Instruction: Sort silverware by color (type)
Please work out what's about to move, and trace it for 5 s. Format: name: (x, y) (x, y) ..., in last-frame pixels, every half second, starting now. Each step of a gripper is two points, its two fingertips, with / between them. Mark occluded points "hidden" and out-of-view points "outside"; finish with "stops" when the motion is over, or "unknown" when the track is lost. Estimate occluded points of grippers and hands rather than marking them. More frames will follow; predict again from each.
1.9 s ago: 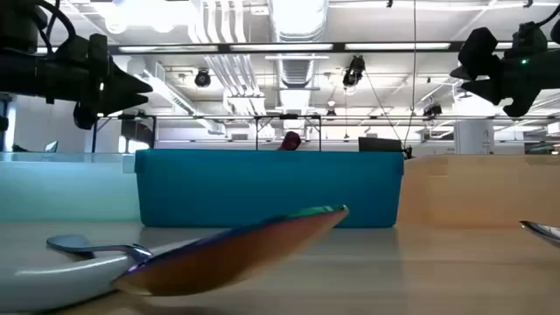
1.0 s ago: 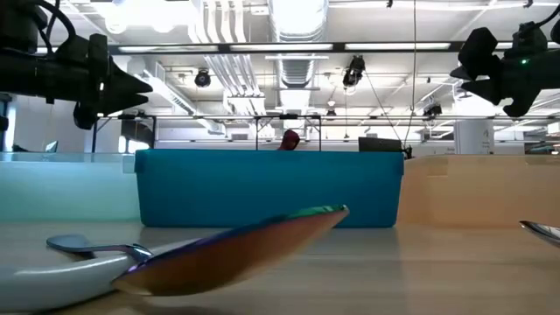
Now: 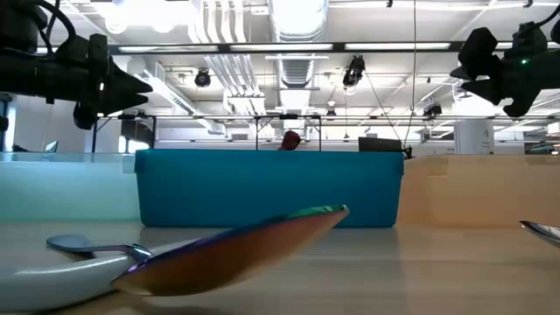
robot's right gripper: (446, 83)/(458, 91) (446, 83)/(458, 91) (446, 83)/(458, 91) (446, 83)/(458, 91) (446, 83)/(458, 91) (447, 81)/(457, 92) (438, 64)/(447, 76) (412, 85)/(424, 89) (412, 111)/(421, 110) (405, 138)/(408, 134) (398, 170)/(394, 163)

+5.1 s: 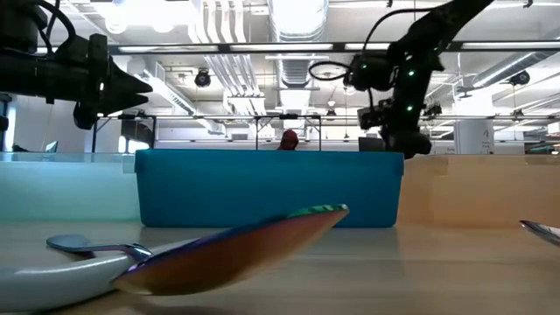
robot's right gripper: (392, 173)/(389, 166) (382, 192)/(378, 187) (388, 212)/(383, 207) (372, 190)/(372, 189) (364, 139)/(364, 139) (362, 147)/(362, 147) (376, 184)/(376, 183) (375, 200)/(377, 198) (369, 199)/(370, 197) (374, 200)/(375, 199) (381, 204)/(382, 203)

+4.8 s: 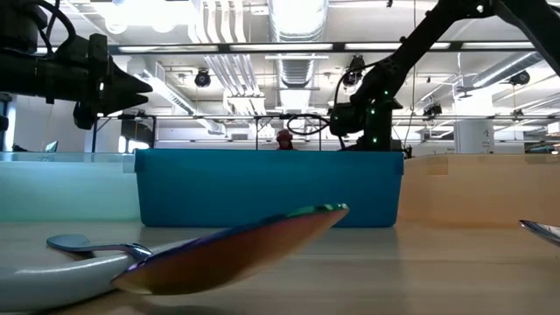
robot's left gripper: (148, 100)/(152, 91) (148, 100)/(152, 91) (148, 99)/(152, 91) (148, 100)/(152, 91) (148, 99)/(152, 91) (148, 98)/(152, 88) (153, 103)/(157, 93) (141, 137)/(149, 132) (134, 156)/(145, 154) (147, 173)/(159, 172) (160, 200)/(172, 199)
robot's right gripper: (379, 203)/(381, 202) (379, 201)/(380, 201) (378, 166)/(379, 165) (393, 114)/(393, 115) (456, 149)/(456, 148) (489, 175)/(489, 175) (472, 171)/(471, 170) (455, 162)/(455, 160) (445, 159)/(443, 156) (431, 154)/(428, 151) (418, 153)/(415, 149)

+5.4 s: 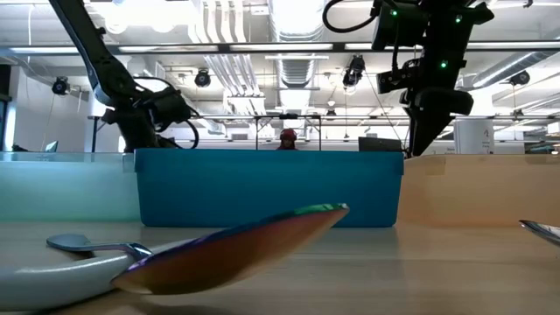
metal spoon with gray handle: hidden hidden hidden hidden hidden hidden hidden hidden hidden (260, 49) (275, 45)
robot's left gripper: (164, 199)/(167, 199) (174, 192)/(174, 192) (183, 174)/(183, 174) (174, 196)/(179, 196) (175, 188)/(184, 188) (164, 202)/(173, 203) (174, 199)/(176, 199) (214, 151)/(215, 150) (262, 81)/(262, 80) (263, 47)/(264, 46) (281, 42)/(282, 40)
robot's right gripper: (418, 153)/(416, 150) (418, 153)/(416, 150) (418, 152)/(416, 150) (418, 153)/(415, 149) (419, 153)/(416, 150) (419, 153)/(416, 150) (419, 153)/(416, 150) (399, 148)/(398, 145) (305, 74)/(308, 79) (291, 32)/(293, 40) (289, 20)/(292, 34)

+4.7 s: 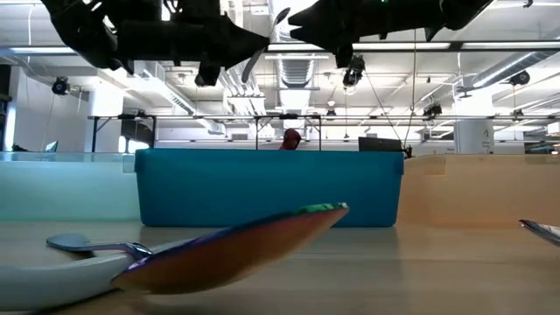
metal spoon with gray handle: (263, 45) (283, 45) (289, 42) (288, 47) (308, 74) (311, 121) hidden hidden hidden hidden hidden
robot's left gripper: (269, 45)/(270, 44) (289, 43)/(290, 42) (294, 39)/(295, 38) (292, 53)/(297, 44) (248, 77)/(251, 70) (184, 108)/(187, 103) (144, 129)/(144, 120) (143, 129)/(143, 120) (208, 124)/(209, 121) (238, 152)/(240, 153) (250, 178)/(252, 181)
robot's right gripper: (290, 24)/(292, 34) (289, 20)/(292, 33) (290, 27)/(291, 28) (291, 29)/(291, 29) (305, 67)/(305, 67) (303, 111)/(303, 111) (308, 136)/(308, 136) (294, 110)/(295, 120) (320, 117)/(321, 120) (343, 135)/(344, 134) (341, 135)/(342, 134)

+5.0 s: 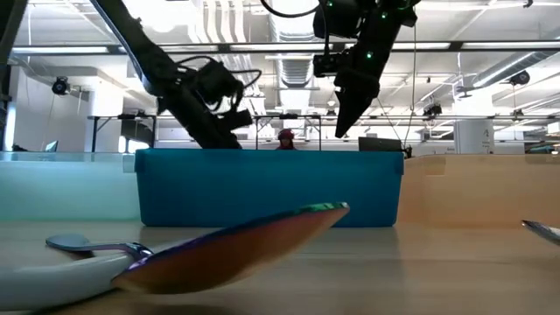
robot's left gripper: (250, 178)/(252, 181) (259, 187)/(261, 190) (254, 192)/(255, 194) (256, 192)/(256, 194) (266, 200)/(267, 202) (264, 205)/(264, 205) (254, 199)/(254, 199) (262, 191)/(262, 191) (261, 200)/(260, 201) (261, 198)/(260, 199) (268, 194)/(267, 195)
robot's right gripper: (341, 135)/(342, 134) (342, 135)/(342, 134) (338, 134)/(338, 133) (338, 134)/(338, 133) (336, 133)/(336, 132) (336, 133)/(336, 132) (340, 137)/(340, 136) (346, 146)/(346, 144) stops

